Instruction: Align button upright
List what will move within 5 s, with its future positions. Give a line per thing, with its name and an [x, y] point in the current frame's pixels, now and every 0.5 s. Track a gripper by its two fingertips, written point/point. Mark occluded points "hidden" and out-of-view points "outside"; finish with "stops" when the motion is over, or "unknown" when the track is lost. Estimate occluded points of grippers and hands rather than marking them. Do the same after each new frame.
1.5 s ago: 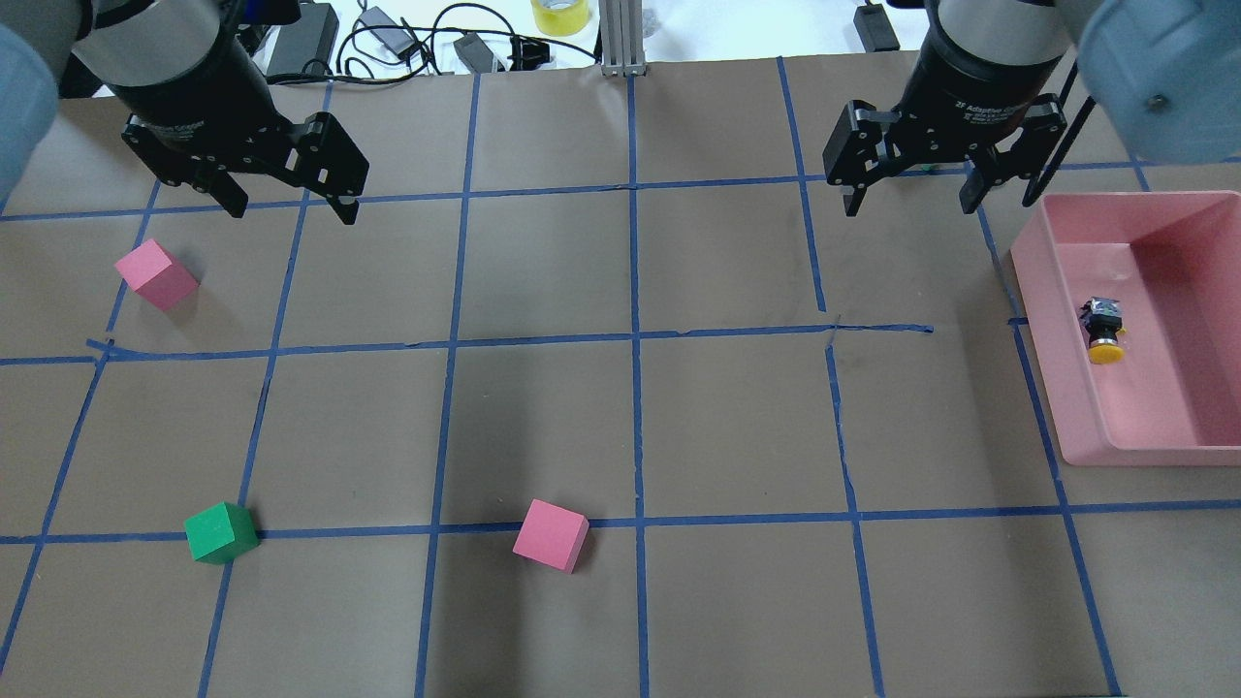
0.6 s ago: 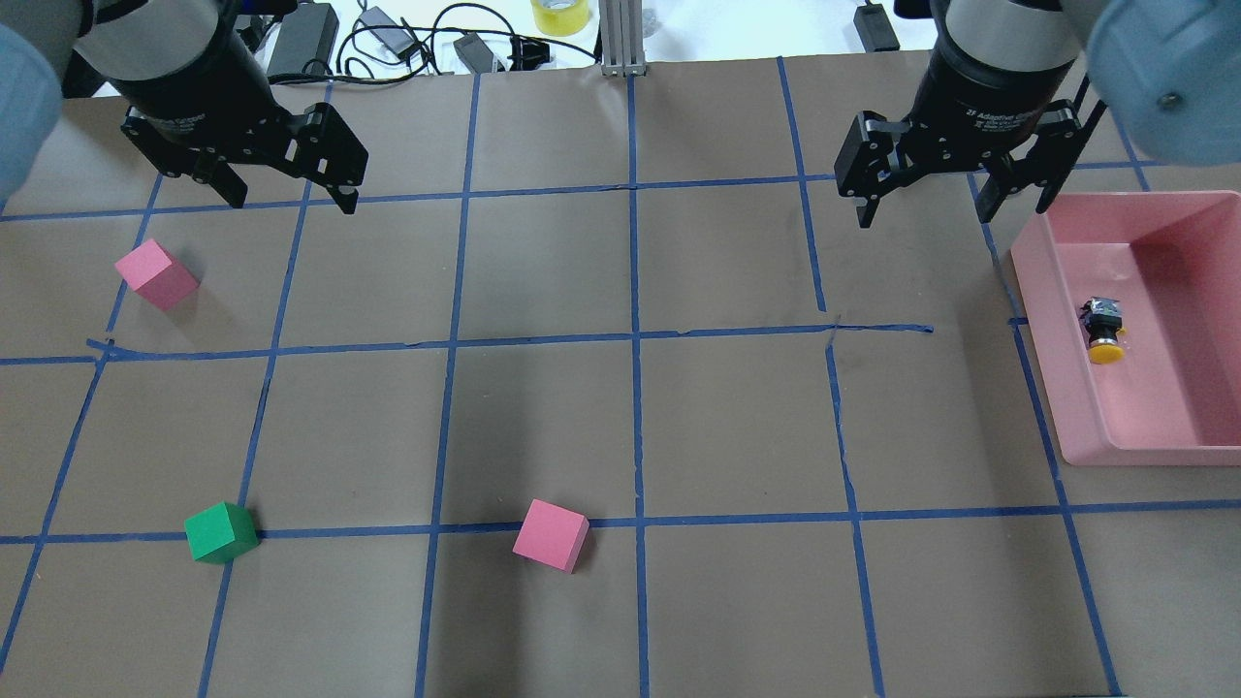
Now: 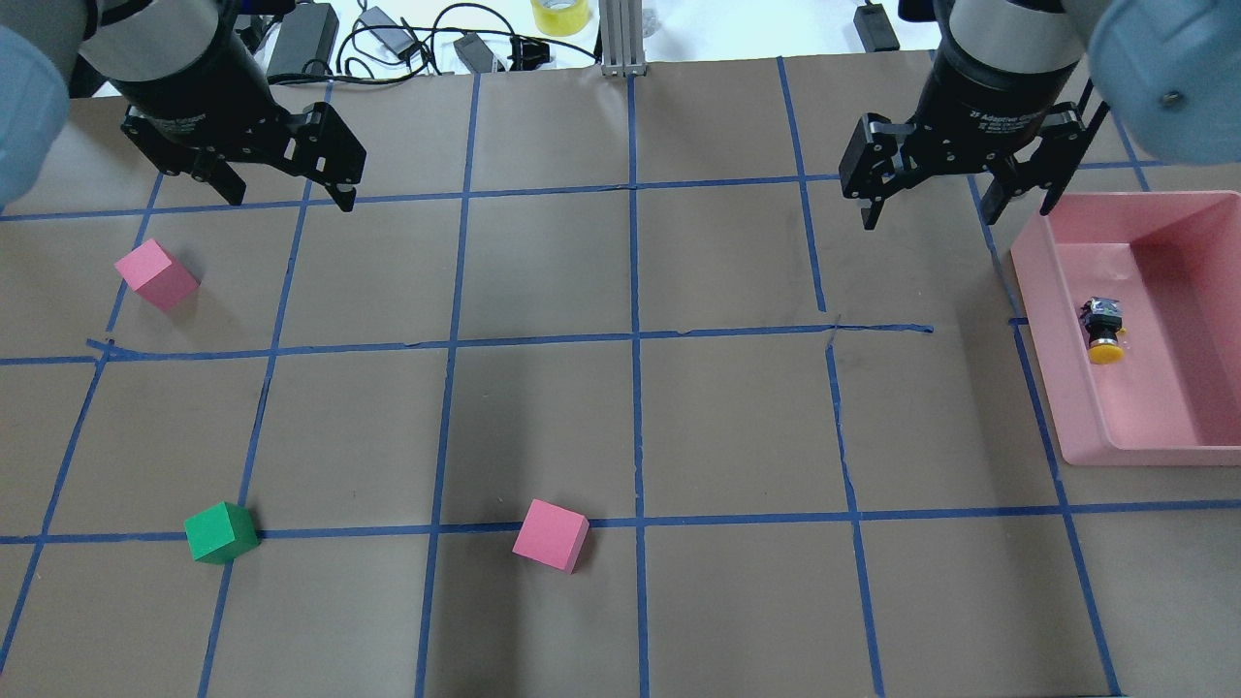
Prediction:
robot's right gripper: [870, 222]/[980, 218] [878, 222]/[987, 219] [976, 207]/[1081, 204] [1086, 214]/[1176, 208] [1115, 256]/[1196, 252] [1116, 299]/[1191, 302] [1097, 326]/[1166, 331] [1086, 339]/[1155, 345] [1077, 349]/[1142, 355] [1092, 356]/[1120, 359] [1132, 335]/[1149, 336]

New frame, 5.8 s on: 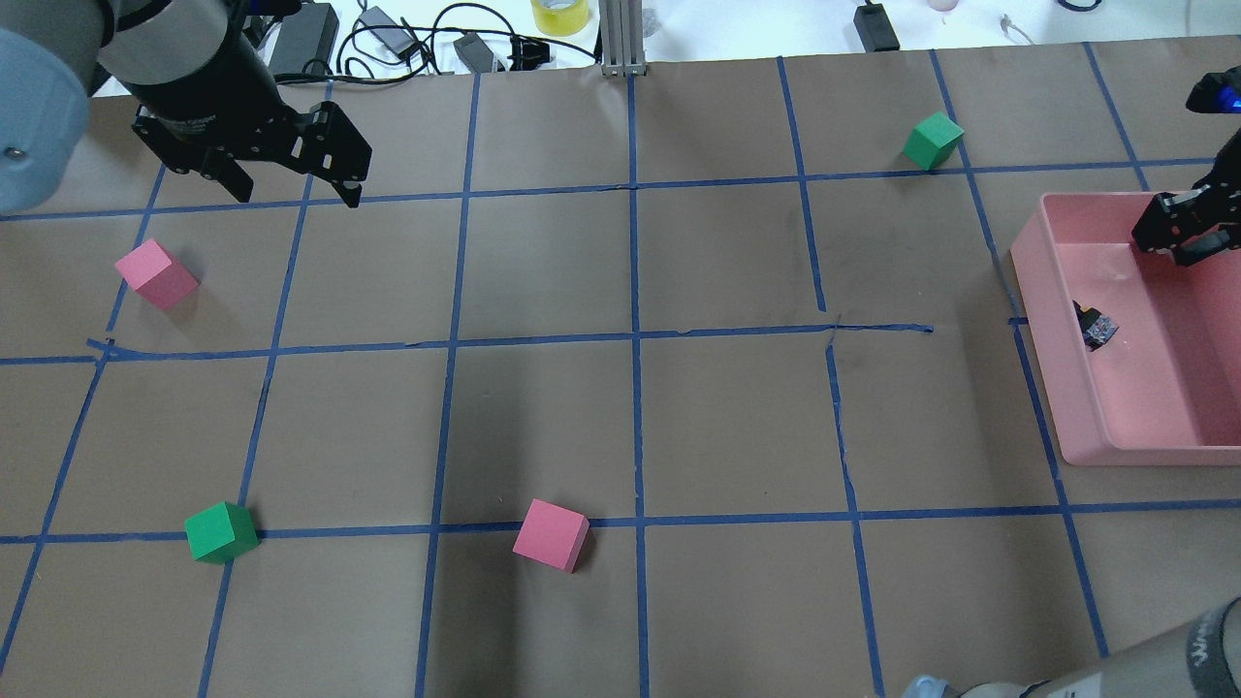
robot's right gripper: [1167, 268]/[1174, 268] [1141, 281]/[1165, 279] [1116, 290]/[1180, 280] [1115, 299]/[1182, 283] [1118, 296]/[1179, 270] [1131, 295]/[1186, 262] [1138, 297]/[1194, 263] [1118, 281]/[1193, 273] [1086, 265]/[1160, 281] [1069, 257]/[1142, 281] [1064, 260]/[1136, 283]

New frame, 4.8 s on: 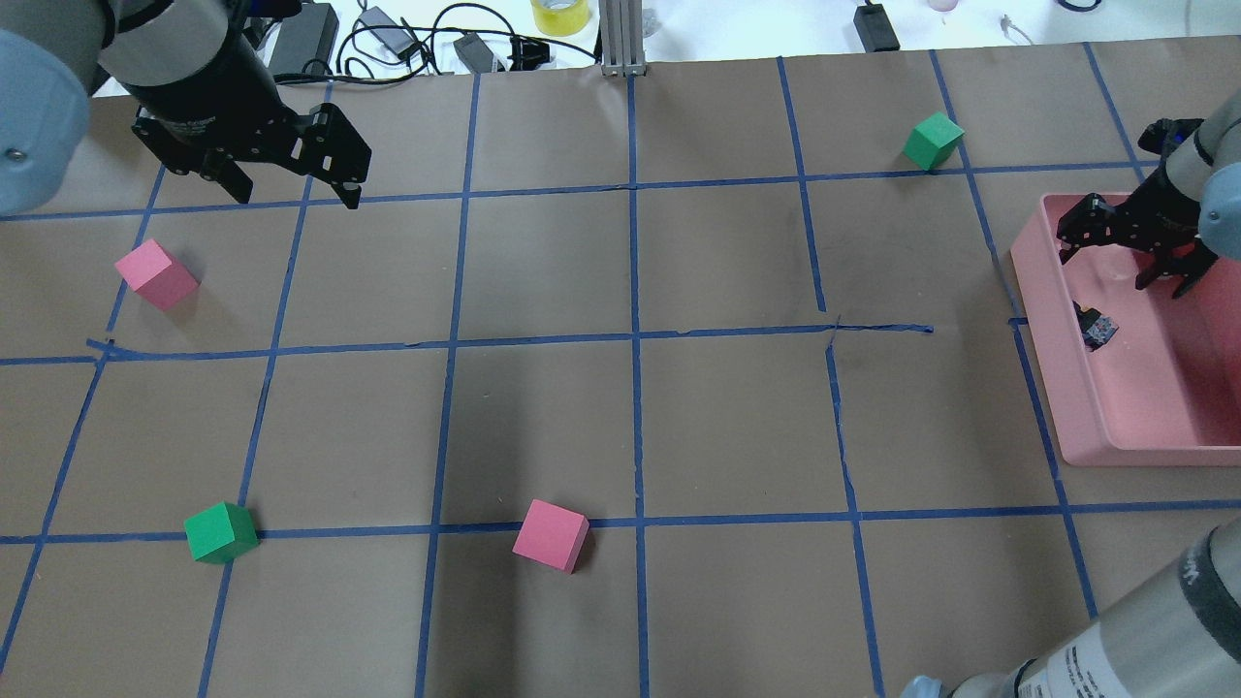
robot's right gripper: [1065, 259]/[1137, 282] [1065, 259]/[1139, 275] [1075, 268]/[1143, 258] [1082, 273]/[1143, 250] [1089, 279]/[1138, 244] [1091, 290]/[1127, 247] [1089, 309]/[1118, 263] [1092, 314]/[1118, 266] [1084, 332]/[1107, 284] [1080, 341]/[1101, 293] [1073, 354]/[1094, 307]

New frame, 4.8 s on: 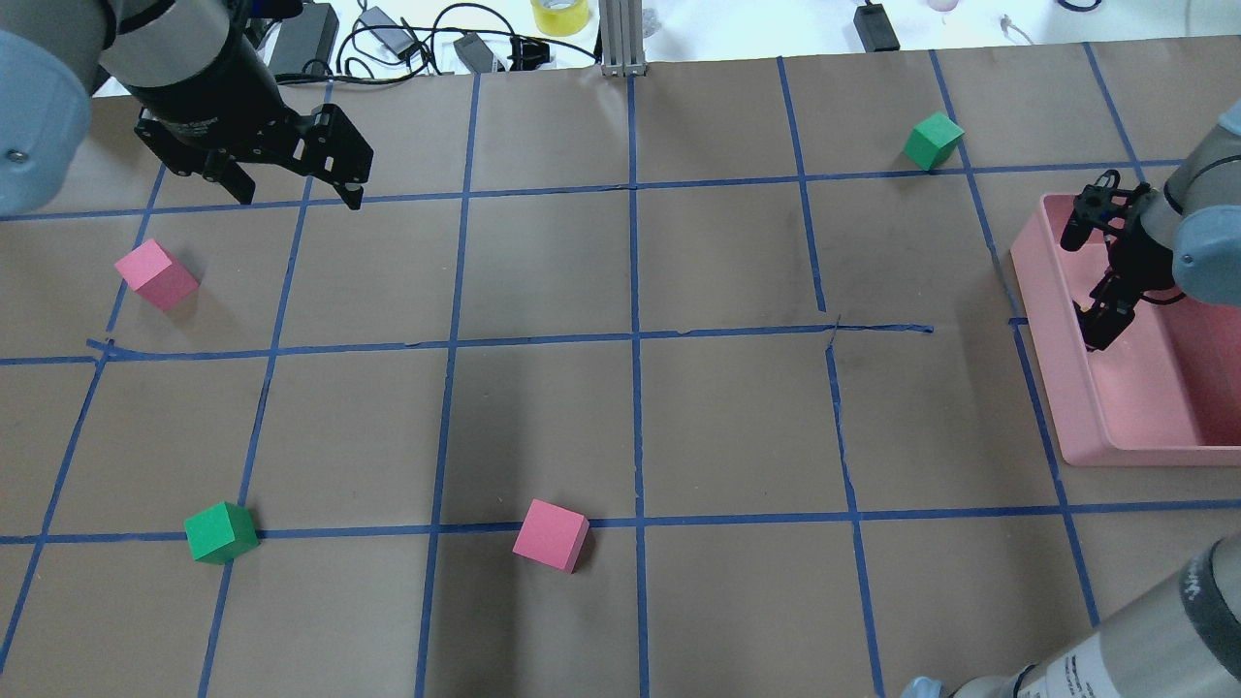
black push button with yellow cap: [1096, 326] [1096, 326] [1099, 308] [1102, 289] [1100, 236] [1088, 170] [906, 161] [788, 199] [746, 213] [714, 214] [681, 218]
robot's left gripper: [255, 198]/[354, 201] [255, 198]/[354, 201] [255, 198]/[354, 201] [254, 198]/[353, 201] [253, 198]/[353, 201] [253, 198]/[353, 201] [252, 198]/[352, 201] [255, 205]/[355, 207] [261, 218]/[359, 221] [274, 225]/[370, 228] [292, 229]/[384, 232]
robot's right gripper: [1076, 347]/[1097, 300] [1073, 360]/[1093, 316] [1091, 357]/[1104, 337] [1111, 334]/[1126, 313] [1144, 278]/[1164, 259] [1096, 220]/[1120, 202] [902, 211]/[929, 196] [811, 238]/[822, 213] [784, 232]/[774, 205] [735, 231]/[711, 212] [712, 199]/[682, 193]

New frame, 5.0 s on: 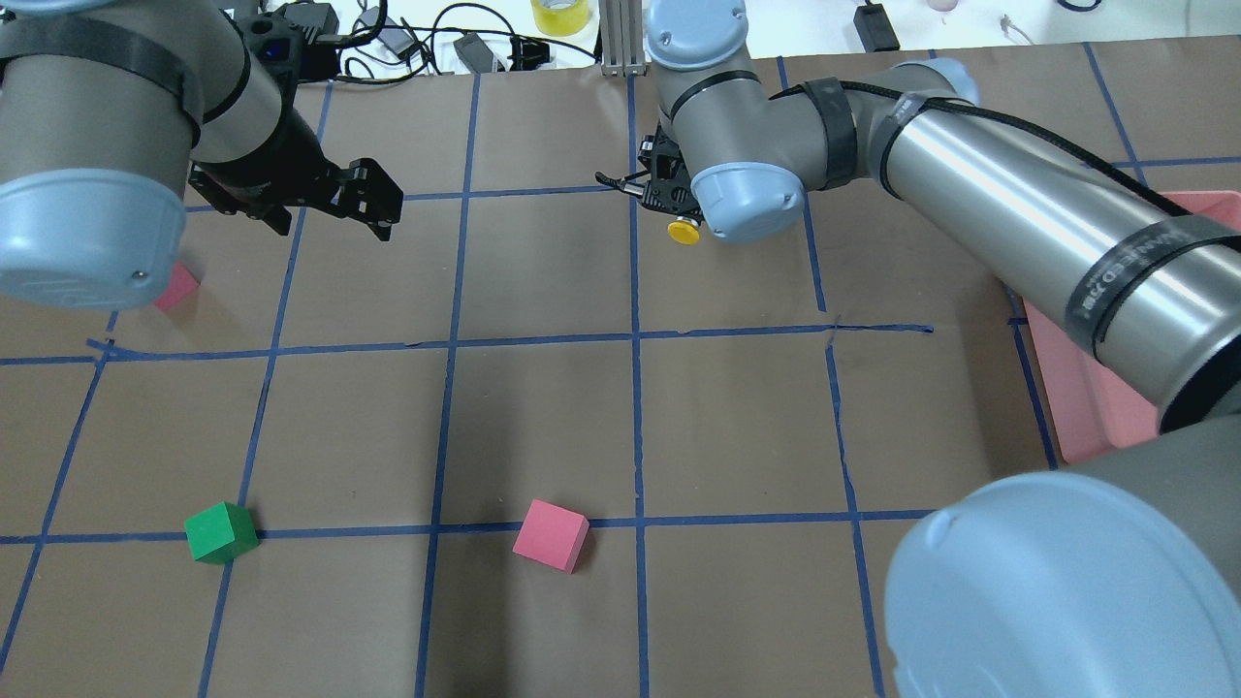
black push button with yellow cap: [685, 215] [649, 245] [614, 275] [605, 287] stops
robot's left gripper: [291, 228]/[383, 231] [299, 236]/[390, 239] [309, 245]/[397, 249] [324, 263]/[410, 267] [359, 288]/[442, 291] [392, 309]/[472, 311] [425, 328]/[502, 330] [462, 327]/[536, 329] [486, 319]/[557, 321] [502, 307]/[570, 310] [526, 298]/[593, 298]
robot's right gripper: [717, 198]/[686, 192] [668, 221]/[639, 222] [631, 250]/[603, 255] [619, 268]/[585, 276] [638, 269]/[570, 275] [701, 227]/[631, 195] [808, 171]/[784, 95] [825, 142]/[876, 74] [873, 144]/[955, 102] [881, 164]/[973, 146] [882, 186]/[978, 183]

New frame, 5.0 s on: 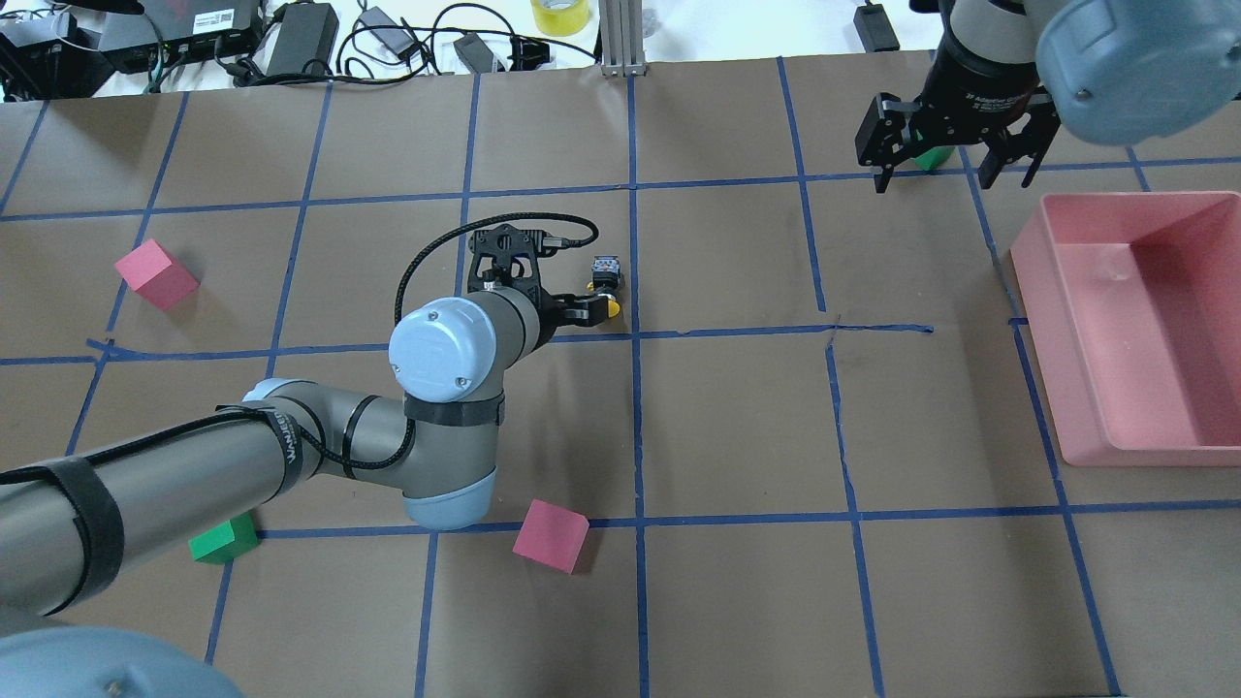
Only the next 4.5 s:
robot's left gripper: [524, 299]/[591, 298] [550, 286]/[616, 284] [565, 276]/[627, 276] [572, 278]/[633, 279] [579, 286]/[640, 289] [581, 288]/[639, 292] [589, 287]/[630, 290] [590, 288]/[631, 291] [592, 291]/[628, 294] [595, 281]/[623, 283]
robot's right gripper: [882, 185]/[978, 182] [886, 195]/[986, 198] [876, 209]/[978, 217] [856, 219]/[957, 232] [881, 230]/[984, 234] [900, 215]/[1004, 217] [889, 207]/[985, 212] stops

